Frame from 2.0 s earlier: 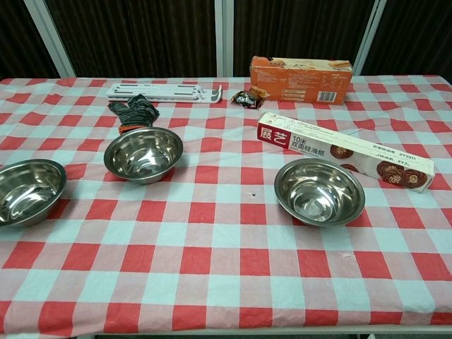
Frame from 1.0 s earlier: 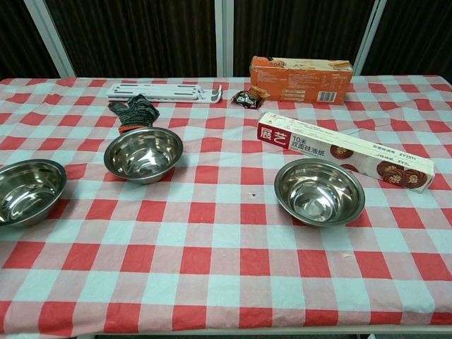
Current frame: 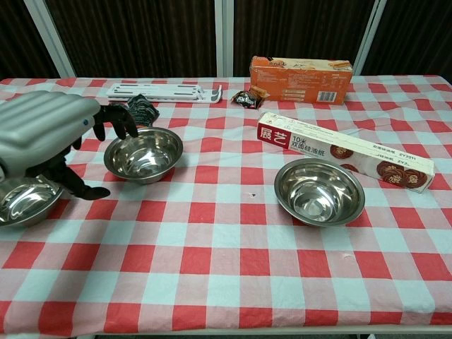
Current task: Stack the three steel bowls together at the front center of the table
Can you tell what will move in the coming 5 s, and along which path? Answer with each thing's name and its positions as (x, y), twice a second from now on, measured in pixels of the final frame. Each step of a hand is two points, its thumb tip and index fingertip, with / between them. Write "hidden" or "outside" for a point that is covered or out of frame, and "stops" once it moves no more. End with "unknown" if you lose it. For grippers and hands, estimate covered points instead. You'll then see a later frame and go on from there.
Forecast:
steel bowl: (143, 155) (143, 155) (143, 155) (143, 155) (144, 149) (151, 144) (167, 154) (181, 170) (196, 183) (192, 182) (192, 182)
left robot hand: (109, 192)/(135, 136) (123, 188)/(142, 149) (132, 193)/(148, 162) (143, 189)/(153, 172) (148, 184)/(153, 172) (150, 180)/(157, 163) (161, 190)/(172, 171) (172, 207)/(185, 188) (177, 211)/(186, 196) (121, 191)/(128, 172) (7, 204)/(11, 155)

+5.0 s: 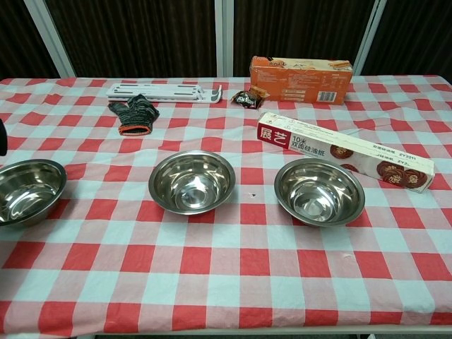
steel bowl: (22, 193) (22, 193) (22, 193) (25, 189) (27, 183) (34, 170) (100, 141) (180, 156) (192, 180) stops
left robot hand: (0, 205)/(4, 154) (0, 233)/(13, 194) (6, 235)/(23, 200) (21, 225)/(33, 203) (27, 218)/(26, 204) (42, 208)/(32, 191) (101, 183)/(98, 163) (171, 195)/(182, 172) (149, 198)/(176, 166) (95, 170)/(119, 133) outside

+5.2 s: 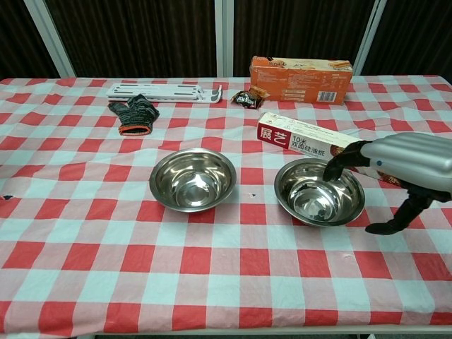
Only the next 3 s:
steel bowl: (319, 192) (321, 191) (323, 189) (322, 184) (326, 180) (281, 131) (189, 162)
right robot hand: (367, 229)/(326, 179) (338, 242)/(304, 206) (324, 225)/(316, 210) (324, 214)/(317, 202) (323, 209)/(317, 194) (280, 163)/(272, 143) (207, 182)/(192, 162)

